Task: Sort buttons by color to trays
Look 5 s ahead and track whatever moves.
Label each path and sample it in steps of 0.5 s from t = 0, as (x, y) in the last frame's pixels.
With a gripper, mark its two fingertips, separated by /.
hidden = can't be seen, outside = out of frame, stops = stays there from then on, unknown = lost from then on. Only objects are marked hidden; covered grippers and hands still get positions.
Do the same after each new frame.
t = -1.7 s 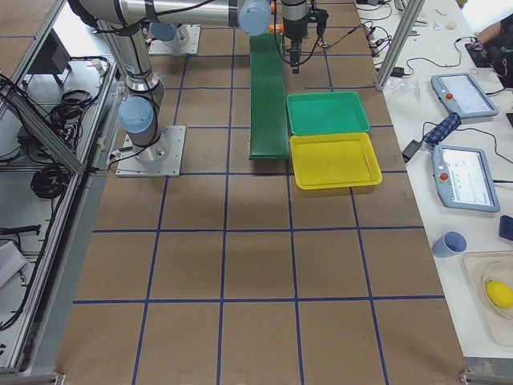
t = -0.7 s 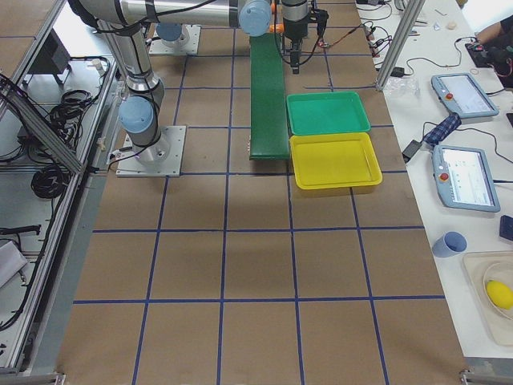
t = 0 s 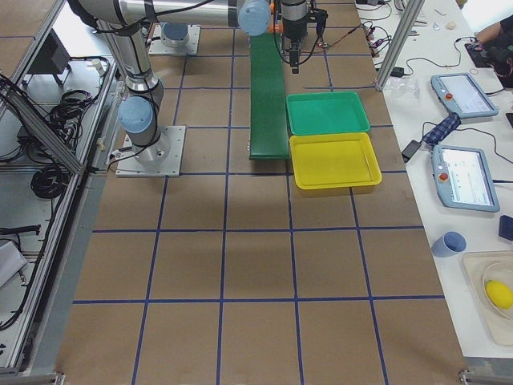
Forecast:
orange cylinder: (276, 28) (274, 17) (273, 7) hidden hidden hidden hidden (266, 40) (264, 43) (262, 45) (262, 48)
robot's left gripper: (275, 15)/(278, 23) (276, 22)/(278, 30) (275, 28)/(277, 35) (274, 30)/(274, 34) (272, 23)/(269, 26) (270, 27)/(263, 29) (270, 38)/(262, 39) (275, 34)/(261, 38) (294, 18)/(280, 22) (304, 19)/(290, 21) (307, 26)/(293, 28)
robot's right gripper: (298, 57)/(296, 73) (298, 57)/(296, 73) (298, 57)/(296, 73) (298, 57)/(296, 73) (298, 57)/(296, 73) (298, 57)/(296, 73) (298, 57)/(296, 73) (298, 54)/(296, 70) (297, 49)/(295, 65) (297, 46)/(295, 62) (296, 43)/(293, 59)

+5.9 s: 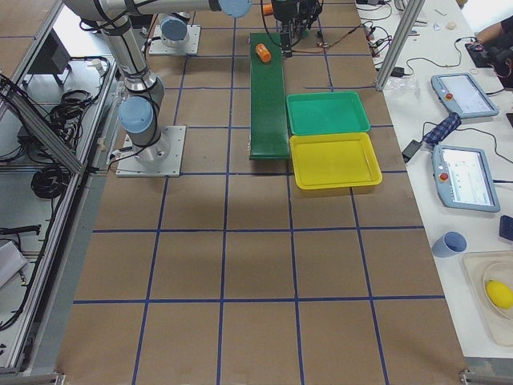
orange cylinder: (263, 53) (265, 55) (265, 58) (265, 61) (265, 65) (265, 67) (265, 70) (266, 72) (266, 75) (266, 78) (266, 80)
green push button: hidden hidden hidden hidden (265, 41) (265, 44) (265, 47) (265, 50) (265, 52) (265, 54) hidden
robot's left gripper: (306, 32)/(293, 34) (301, 32)/(296, 33) (296, 23)/(291, 23) (273, 35)/(267, 36) (269, 39)/(261, 40) (284, 23)/(269, 28) (294, 11)/(283, 16) (294, 8)/(290, 15) (292, 12)/(285, 18) (293, 18)/(283, 22) (294, 23)/(284, 27)
robot's right gripper: (289, 40)/(287, 57) (286, 42)/(285, 59) (286, 42)/(286, 58) (285, 42)/(285, 59) (285, 43)/(285, 59) (285, 44)/(285, 60) (285, 45)/(285, 61) (285, 45)/(285, 61) (284, 45)/(284, 61) (284, 48)/(285, 64) (279, 80)/(288, 94)

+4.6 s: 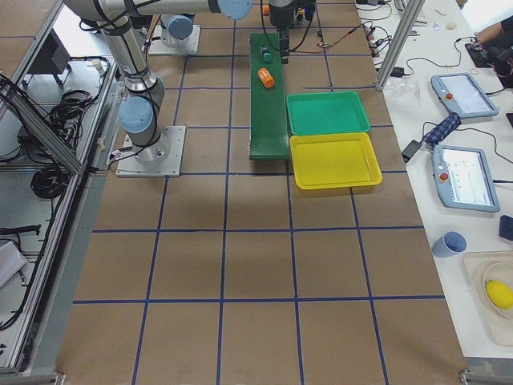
robot's left gripper: (293, 19)/(283, 23) (294, 24)/(284, 27) (292, 24)/(286, 26) (289, 17)/(282, 18) (279, 27)/(271, 28) (275, 42)/(266, 44) (280, 41)/(264, 45) (291, 23)/(276, 27) (291, 9)/(278, 12) (290, 9)/(277, 10) (292, 16)/(279, 18)
robot's right gripper: (284, 49)/(285, 65) (278, 84)/(287, 98) (267, 109)/(283, 121) (258, 125)/(277, 130) (254, 132)/(274, 133) (254, 134)/(275, 134) (256, 127)/(278, 125) stops

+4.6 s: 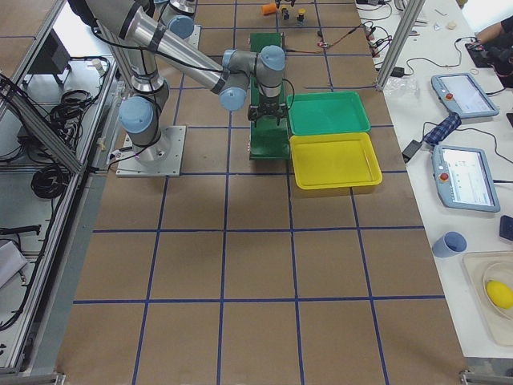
orange cylinder: hidden hidden (268, 112) (268, 115) (268, 118) (268, 121) (268, 126) (268, 129) (268, 132) (268, 134) (269, 138)
yellow push button: (285, 12) (285, 12) (284, 12) (282, 15) (279, 18) (276, 25) (270, 39) (267, 41) (267, 44) (266, 46) (266, 48)
robot's left gripper: (290, 9)/(277, 11) (293, 16)/(280, 18) (291, 20)/(285, 21) (285, 15)/(281, 16) (282, 18)/(277, 18) (277, 39)/(271, 39) (272, 49)/(266, 49) (283, 38)/(269, 40) (302, 14)/(287, 19) (300, 9)/(290, 15) (307, 7)/(299, 14)
robot's right gripper: (256, 126)/(277, 125) (257, 124)/(278, 122) (259, 120)/(279, 118) (261, 118)/(281, 115) (259, 119)/(279, 116) (257, 122)/(278, 121) (255, 130)/(276, 130) stops

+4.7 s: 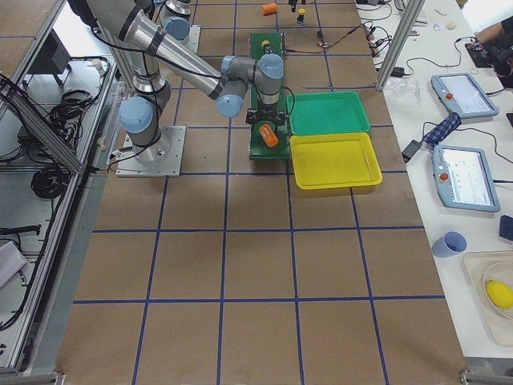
orange cylinder: (269, 136) (269, 139) (269, 143) (269, 146) (270, 156) (273, 174) (274, 182) (275, 187) stops
green push button: hidden hidden (269, 115) (269, 117) (269, 120) (269, 122) (273, 122) (279, 122) (287, 122) (302, 120) (312, 119)
yellow push button: (301, 15) (301, 15) (301, 15) (301, 15) (299, 15) (294, 15) (288, 19) (280, 24) (274, 30) (269, 37) (266, 43)
robot's left gripper: (302, 8)/(293, 15) (309, 8)/(300, 15) (305, 16)/(297, 21) (303, 18)/(295, 23) (301, 20)/(296, 23) (297, 18)/(294, 20) (280, 20)/(278, 21) (268, 37)/(268, 38) (272, 41)/(273, 41) stops
robot's right gripper: (254, 130)/(274, 131) (253, 130)/(274, 131) (253, 127)/(274, 128) (254, 126)/(274, 126) (255, 124)/(275, 125) (255, 123)/(275, 124) (257, 125)/(272, 125) (266, 124)/(274, 124) (284, 124)/(292, 123) (305, 121)/(312, 120) (305, 118)/(319, 117)

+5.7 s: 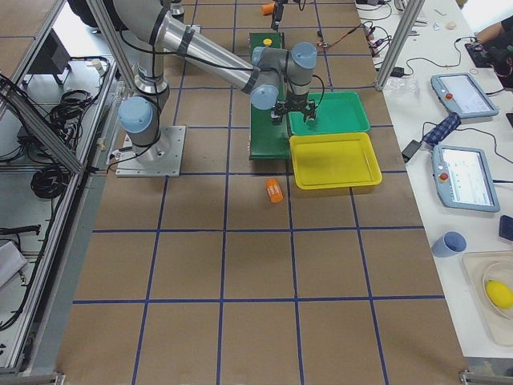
orange cylinder: (269, 9) (269, 9) (269, 9) (269, 9) (269, 9) (269, 9) (270, 9) (270, 10) (267, 23) (265, 36) (266, 42)
green push button: (276, 115) (276, 119) (278, 119) (281, 119) (284, 119) (289, 119) (293, 119) (298, 119) stops
robot's left gripper: (272, 32)/(274, 33) (274, 4)/(275, 10) outside/(271, 2) (272, 2)/(274, 8) (267, 8)/(272, 14) (268, 14)/(270, 17) (268, 10)/(273, 13) (268, 12)/(274, 15) (262, 24)/(270, 28) (262, 41)/(271, 43) (260, 44)/(270, 47)
robot's right gripper: (283, 120)/(304, 120) (262, 125)/(282, 126) (260, 124)/(280, 126) (264, 126)/(277, 127) (277, 123)/(286, 123) (293, 117)/(302, 117) (295, 116)/(307, 116) (291, 118)/(313, 118) (267, 124)/(289, 124) (256, 128)/(277, 127) (254, 129)/(276, 129)

